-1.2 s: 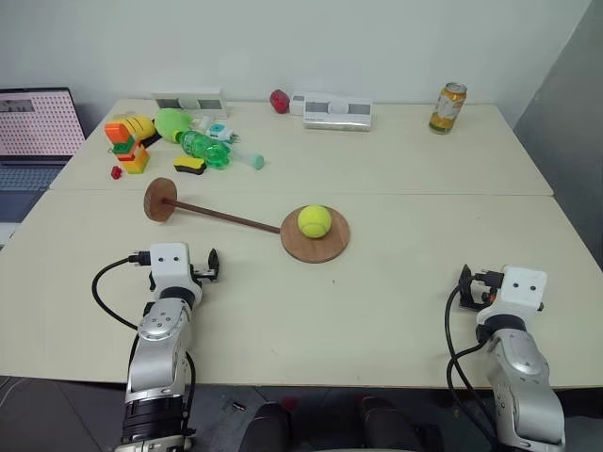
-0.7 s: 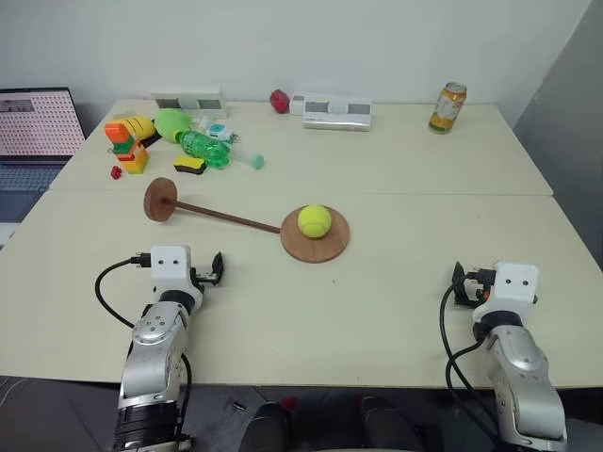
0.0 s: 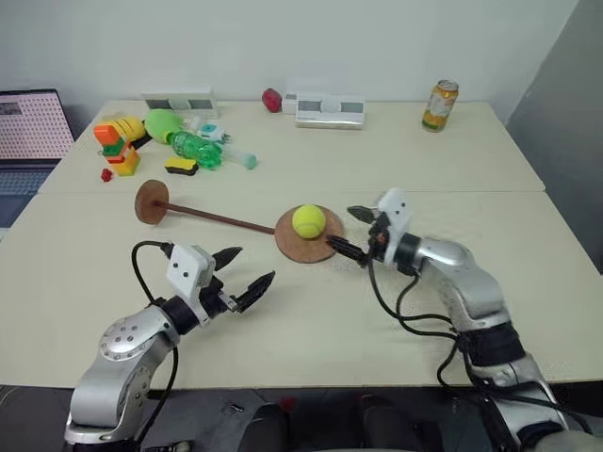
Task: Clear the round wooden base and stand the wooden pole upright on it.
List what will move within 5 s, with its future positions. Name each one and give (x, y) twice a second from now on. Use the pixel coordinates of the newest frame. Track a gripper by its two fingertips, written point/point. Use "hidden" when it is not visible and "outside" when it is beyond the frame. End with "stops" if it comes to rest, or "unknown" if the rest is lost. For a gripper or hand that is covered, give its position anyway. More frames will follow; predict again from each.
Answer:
yellow tennis ball: (309, 221) (308, 221) (308, 221) (309, 220) (385, 212) (446, 204) (451, 202) (459, 202) (466, 205) stops
left gripper: (242, 248)/(275, 271) (244, 252)/(278, 276) (243, 253)/(278, 276) (245, 254)/(281, 277) (283, 234)/(312, 266) (317, 219)/(340, 260) (305, 225)/(331, 258) (253, 224)/(281, 234) (181, 213)/(201, 201) (182, 197)/(191, 197) (194, 187)/(203, 186)
right gripper: (326, 237)/(347, 209) (304, 233)/(324, 207) (299, 230)/(318, 206) (298, 226)/(315, 204) (374, 212)/(396, 199) (433, 201)/(461, 194) (440, 186)/(483, 181) (408, 199)/(448, 185) (343, 238)/(360, 203) (323, 245)/(339, 202) (324, 236)/(343, 194)

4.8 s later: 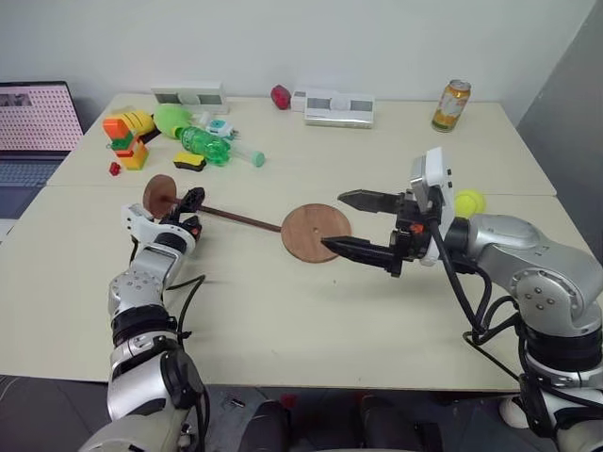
yellow tennis ball: (467, 206) (467, 206) (464, 204) (462, 203) (474, 205) (457, 199) (461, 201) stops
wooden pole with round top: (204, 208) (204, 208) (199, 209) (196, 207) (184, 78) (297, 126) (300, 139) (301, 137) (303, 140) (305, 152) (305, 157)
left gripper: (193, 189)/(202, 188) (196, 184)/(204, 182) (194, 195)/(201, 194) (191, 201)/(198, 199) (190, 82)/(200, 85) (303, 136)/(312, 140) (305, 146)/(314, 150) (307, 144)/(316, 149) (309, 147)/(318, 152) (311, 157)/(319, 162) (308, 177)/(318, 184)
right gripper: (320, 240)/(337, 197) (329, 231)/(351, 189) (330, 232)/(352, 192) (332, 234)/(353, 194) (344, 226)/(370, 188) (351, 243)/(382, 213) (346, 239)/(379, 208) (345, 239)/(378, 209) (344, 240)/(378, 210) (344, 238)/(379, 209) (347, 235)/(382, 208)

